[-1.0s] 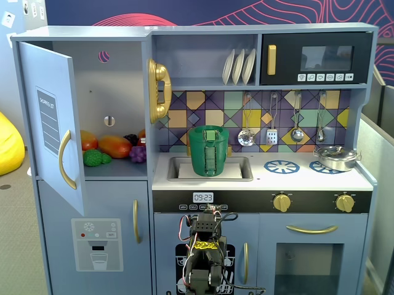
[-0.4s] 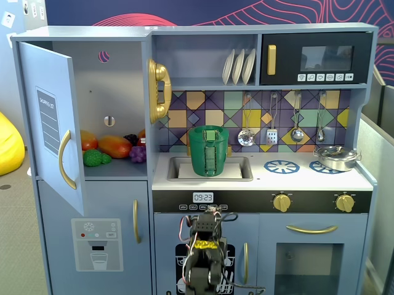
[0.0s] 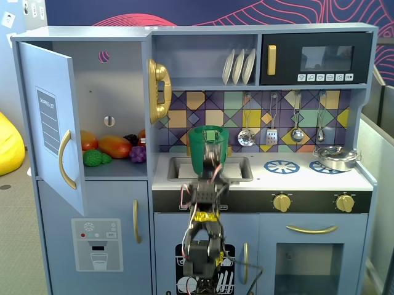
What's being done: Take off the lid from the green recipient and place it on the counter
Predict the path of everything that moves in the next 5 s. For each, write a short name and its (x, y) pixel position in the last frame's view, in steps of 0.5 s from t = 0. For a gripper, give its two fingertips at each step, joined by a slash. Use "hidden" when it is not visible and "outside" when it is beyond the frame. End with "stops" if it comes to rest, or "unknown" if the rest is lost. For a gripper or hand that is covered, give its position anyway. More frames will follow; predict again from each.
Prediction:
green lid: (209, 133) (209, 133) (209, 133) (209, 133) (209, 133) (211, 125) (243, 128) (283, 145) (287, 163) (287, 167) (286, 167)
robot gripper: (206, 168)/(217, 168) (199, 143)/(220, 143) (201, 133)/(220, 133) (202, 133)/(218, 133) (203, 133)/(216, 133) (205, 125)/(217, 125) (233, 129)/(244, 130) (271, 144)/(281, 147) (275, 161)/(287, 164) (257, 166)/(269, 169) (233, 167)/(246, 171)

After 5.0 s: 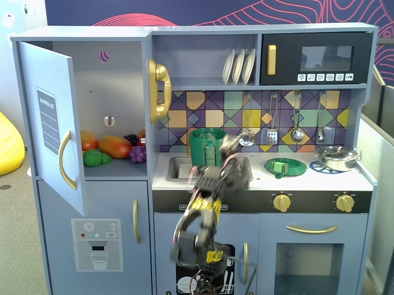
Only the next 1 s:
robot gripper: (233, 167)/(246, 171) (211, 208)/(217, 208) (207, 215)/(212, 215)

